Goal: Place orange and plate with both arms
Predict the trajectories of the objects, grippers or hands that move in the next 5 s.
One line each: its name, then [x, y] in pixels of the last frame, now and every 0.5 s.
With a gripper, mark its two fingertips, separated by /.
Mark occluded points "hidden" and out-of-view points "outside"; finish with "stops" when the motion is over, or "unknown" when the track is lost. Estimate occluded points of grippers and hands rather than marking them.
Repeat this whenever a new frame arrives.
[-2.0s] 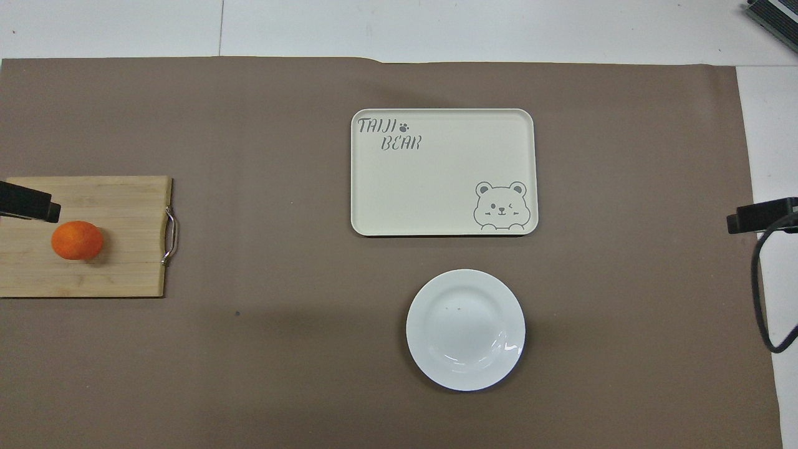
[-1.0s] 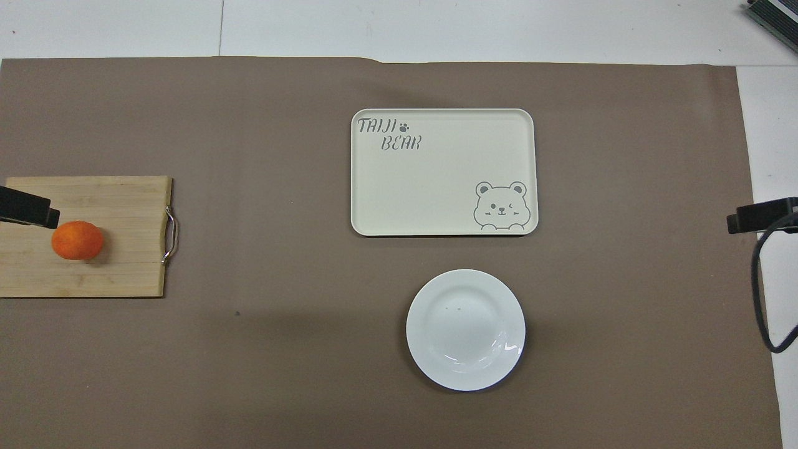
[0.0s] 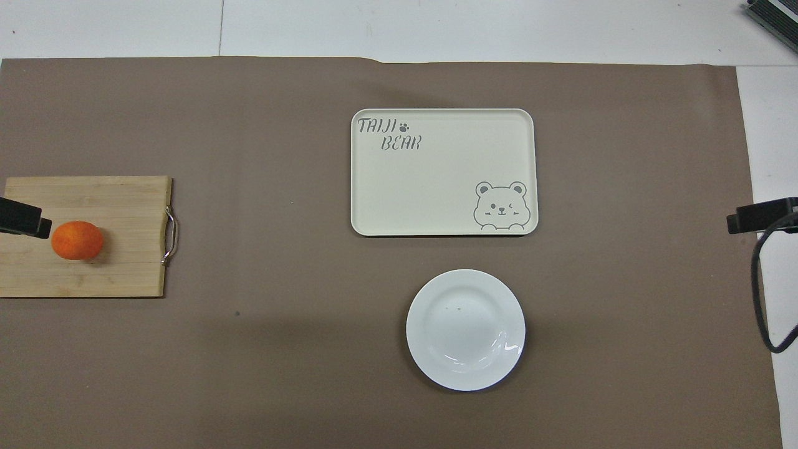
robot's left gripper: [40, 227]/outside [39, 227]/outside [35, 227]/outside [35, 227]/outside [24, 225]/outside [23, 221]/outside [23, 219]/outside [10, 218]/outside [47, 226]/outside [85, 230]/[37, 226] [104, 239]/[60, 236]

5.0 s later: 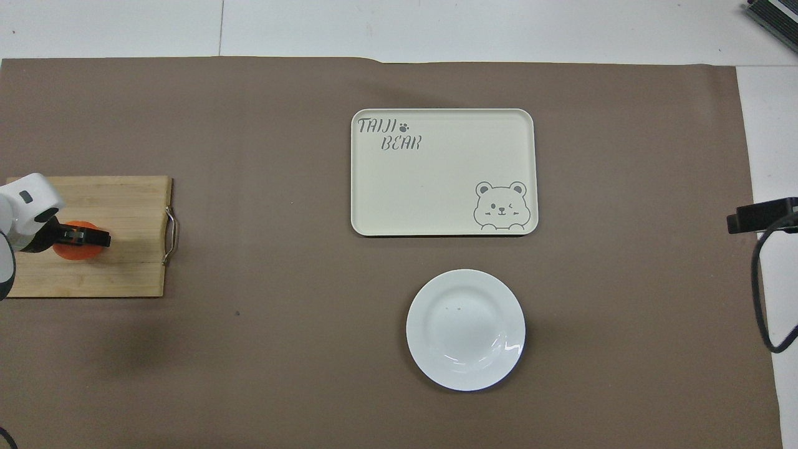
orange: [77, 241] [78, 233] [88, 203] [179, 198] [295, 227] hidden [463, 324] stops
robot's left gripper: [105, 239]/[60, 236] [99, 231]/[62, 228] [111, 203]/[70, 196] [201, 199]/[159, 190] [331, 228]/[291, 219] [446, 280]/[407, 273] [483, 325]/[447, 315] [488, 325]/[443, 313] [465, 304]/[415, 297] [370, 240]/[317, 234] [202, 198]/[142, 185]

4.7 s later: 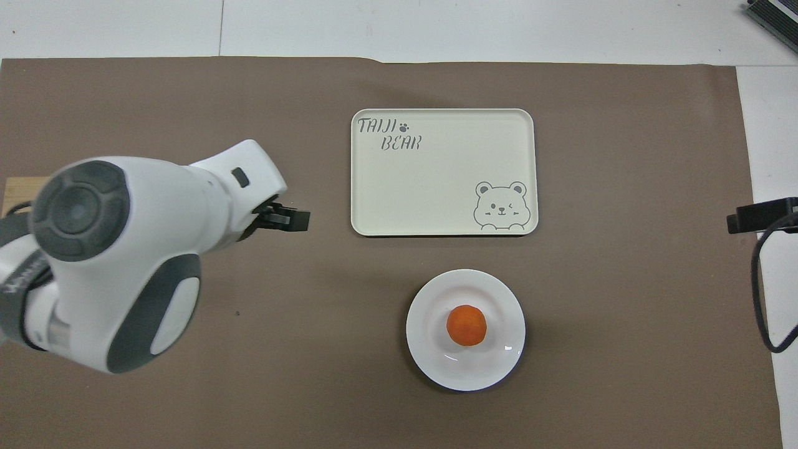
orange: [466, 326] [466, 325] [465, 324] [465, 324] [465, 324] [465, 324] [465, 324] [464, 324] [454, 314] [440, 317] [441, 305]
white plate: [465, 329] [465, 329] [465, 329] [465, 329] [465, 329] [465, 329] [465, 329] [464, 329] [460, 328] [459, 317] [466, 293]
robot's left gripper: [291, 213]/[235, 204] [134, 188]/[69, 172] [77, 187]/[8, 174] [64, 187]/outside [64, 181]/outside [67, 183]/outside [67, 183]/outside [68, 183]/outside [75, 191]/[5, 179] [91, 197]/[19, 186] [90, 223]/[18, 215]
robot's right gripper: outside/[732, 222] [769, 226]/[702, 227] [661, 238]/[611, 237] [576, 263]/[536, 259] [540, 282]/[509, 279] [525, 301]/[501, 297] [518, 317]/[495, 311] [514, 327]/[494, 322] [501, 327]/[499, 326] [501, 312]/[500, 312] [510, 287]/[510, 287]

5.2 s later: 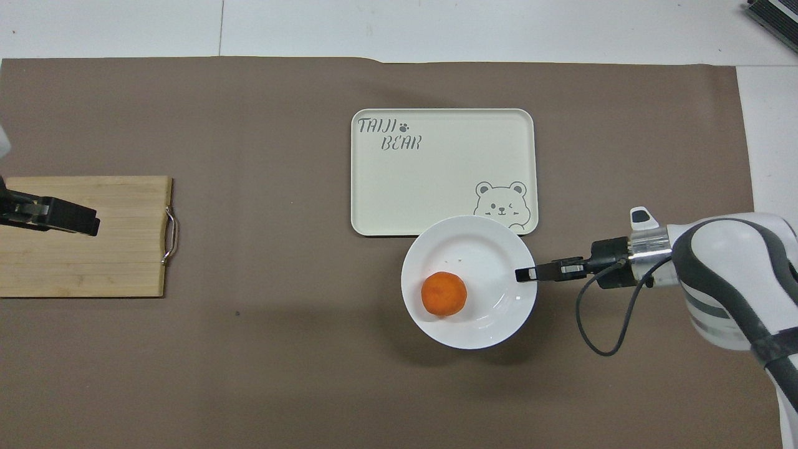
orange: [444, 294] [435, 216] [408, 161] [407, 140] [403, 158] [411, 166] [418, 167] stops
white plate: [469, 282] [461, 209] [437, 161] [432, 154] [431, 162] [435, 163] stops
robot's right gripper: [516, 271]/[515, 271] [514, 204]/[513, 203] [482, 163]/[481, 162] [476, 159]/[475, 158] [473, 166]/[471, 165] [483, 166]/[479, 164] [508, 163]/[486, 154] [570, 149]/[533, 145] [643, 165]/[594, 161] [744, 201]/[682, 194] [795, 230]/[725, 223]

